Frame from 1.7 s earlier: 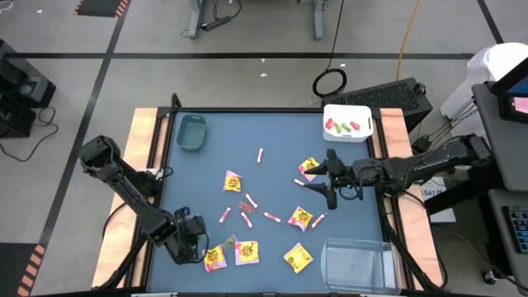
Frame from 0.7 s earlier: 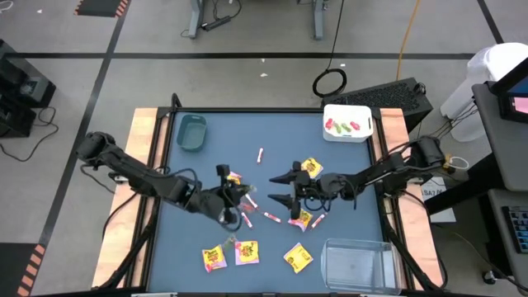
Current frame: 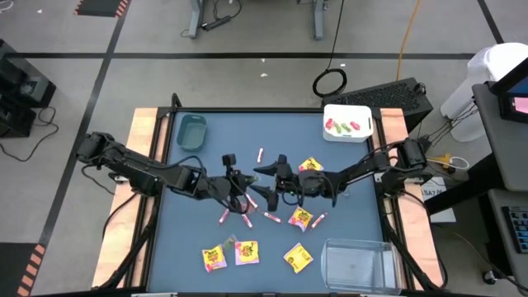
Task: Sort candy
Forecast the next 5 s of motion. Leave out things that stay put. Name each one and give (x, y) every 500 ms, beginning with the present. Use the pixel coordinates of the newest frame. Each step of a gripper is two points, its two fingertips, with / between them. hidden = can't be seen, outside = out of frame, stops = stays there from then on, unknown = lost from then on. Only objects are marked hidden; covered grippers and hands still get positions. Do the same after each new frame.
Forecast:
green wrapped candy: (256, 178) (255, 178) (255, 176) (264, 172) (273, 168) (282, 165) (290, 163) (288, 171) (294, 158) (297, 150) hidden
robot's left gripper: (254, 177)/(254, 180) (253, 176)/(254, 181) (252, 172)/(254, 185) (245, 170)/(248, 183) (251, 166)/(253, 179) (251, 167)/(253, 181) (250, 168)/(252, 181) (250, 170)/(252, 183) stops
robot's right gripper: (250, 184)/(254, 169) (251, 179)/(253, 174) (252, 176)/(253, 175) (263, 172)/(263, 170) (289, 168)/(290, 166) (291, 164)/(291, 162) (291, 164)/(291, 162) (289, 169)/(289, 168) (288, 165)/(289, 164) (311, 128)/(313, 127) (338, 110)/(340, 109)

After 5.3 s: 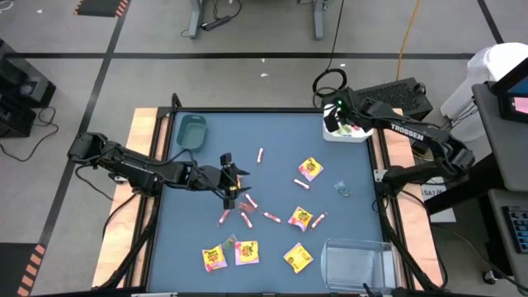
red wrapped candy: (247, 207) (247, 207) (247, 207) (247, 207) (247, 207) (252, 206) (257, 206) (261, 204) (262, 201) (278, 187) (297, 170)
robot's left gripper: (250, 174)/(251, 188) (249, 176)/(250, 189) (242, 189)/(243, 202) (244, 199)/(244, 211) (245, 201)/(244, 213) (245, 204)/(245, 210) (253, 205)/(253, 208) (258, 204)/(258, 207) (259, 201)/(259, 204) (261, 194)/(260, 204) (262, 183)/(260, 198)
robot's right gripper: (342, 114)/(343, 113) (339, 119)/(345, 116) (327, 126)/(335, 120) (307, 164)/(311, 154) (279, 204)/(281, 192) (269, 215)/(271, 204) (265, 214)/(270, 203) (261, 212)/(264, 198) (261, 202)/(262, 198) (265, 199)/(265, 197) (289, 180)/(290, 177)

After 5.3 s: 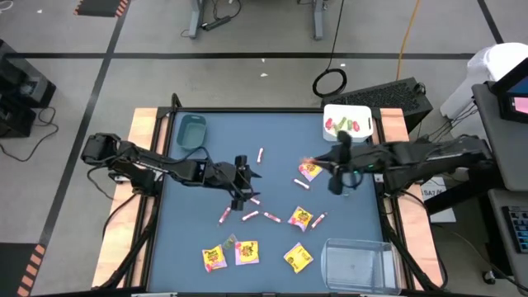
red wrapped candy: (309, 160) (318, 158) (316, 154) (320, 144) (320, 144) (320, 143) (321, 141) (334, 123) hidden hidden hidden
robot's left gripper: (261, 178)/(259, 193) (261, 179)/(260, 194) (261, 179)/(260, 194) (261, 179)/(260, 194) (261, 178)/(260, 193) (261, 177)/(260, 193) (259, 183)/(258, 198) (257, 183)/(257, 198) (244, 186)/(246, 200) (238, 197)/(240, 211) (233, 212)/(234, 226)
robot's right gripper: (314, 162)/(314, 160) (323, 161)/(324, 158) (321, 158)/(322, 155) (325, 146)/(325, 144) (325, 146)/(325, 144) (324, 146)/(325, 144) (324, 146)/(325, 145) (335, 126)/(337, 125) (342, 118)/(344, 117) (341, 124)/(344, 123) (339, 119)/(348, 115)

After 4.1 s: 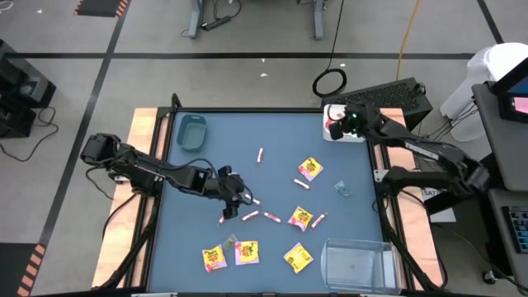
green wrapped candy: (229, 243) (229, 243) (229, 243) (229, 243) (229, 243) hidden hidden (259, 191) (262, 187) stops
robot's left gripper: (242, 188)/(244, 202) (237, 198)/(239, 212) (233, 216)/(233, 230) (227, 233)/(228, 248) (225, 237)/(227, 251) (227, 240)/(227, 244) (237, 224)/(237, 224) (255, 196)/(255, 196) (257, 188)/(257, 188) (259, 185)/(259, 187) (249, 177)/(250, 195)
robot's right gripper: (342, 119)/(344, 118) (340, 125)/(344, 122) (333, 123)/(343, 119) (318, 152)/(322, 143) (300, 180)/(304, 168) (289, 193)/(292, 181) (278, 204)/(280, 192) (266, 206)/(268, 193) (261, 194)/(263, 184) (262, 187)/(262, 185) (262, 187)/(262, 185)

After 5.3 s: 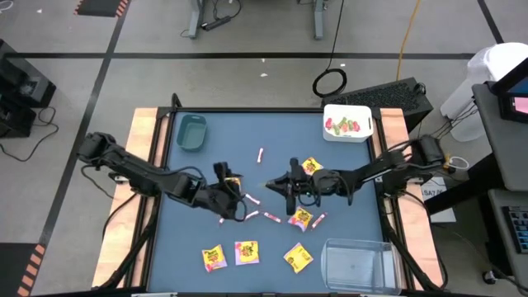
green wrapped candy: (263, 185) (280, 177) (286, 173) (286, 172) (286, 171) (286, 170) (286, 170) (286, 171) (286, 172) (295, 157) hidden
robot's left gripper: (243, 176)/(245, 195) (245, 179)/(248, 199) (249, 176)/(251, 196) (249, 166)/(252, 187) (251, 164)/(254, 184) (251, 167)/(253, 188) (250, 173)/(252, 193) (249, 184)/(249, 204) (249, 185)/(249, 205) (248, 183)/(248, 204) (249, 174)/(251, 193)
robot's right gripper: (267, 184)/(267, 183) (284, 177)/(284, 175) (291, 174)/(291, 172) (290, 171)/(290, 169) (290, 171)/(290, 169) (290, 171)/(290, 169) (290, 171)/(290, 169) (290, 171)/(290, 169) (290, 171)/(290, 169) (295, 157)/(296, 155) (322, 126)/(323, 125)

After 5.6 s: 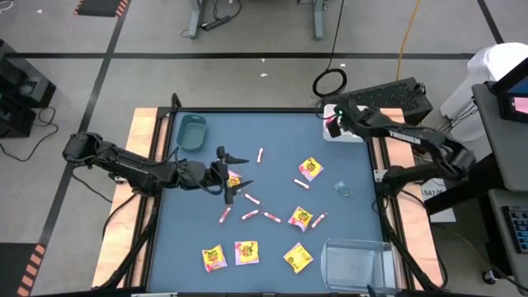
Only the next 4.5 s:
blue wrapped candy: (343, 189) (343, 189) (343, 189) hidden hidden hidden hidden hidden (294, 163) (284, 151)
robot's left gripper: (249, 162)/(253, 181) (249, 163)/(253, 182) (249, 163)/(253, 182) (249, 165)/(252, 184) (249, 173)/(251, 193) (249, 180)/(250, 200) (248, 181)/(249, 201) (248, 179)/(249, 199) (249, 169)/(252, 189) (250, 164)/(253, 183)
robot's right gripper: (346, 119)/(348, 118) (341, 122)/(348, 119) (337, 133)/(347, 129) (340, 166)/(349, 161) (343, 187)/(352, 180) (338, 194)/(346, 186) (338, 194)/(342, 191) (321, 194)/(322, 192) (294, 167)/(295, 164) (284, 149)/(285, 146)

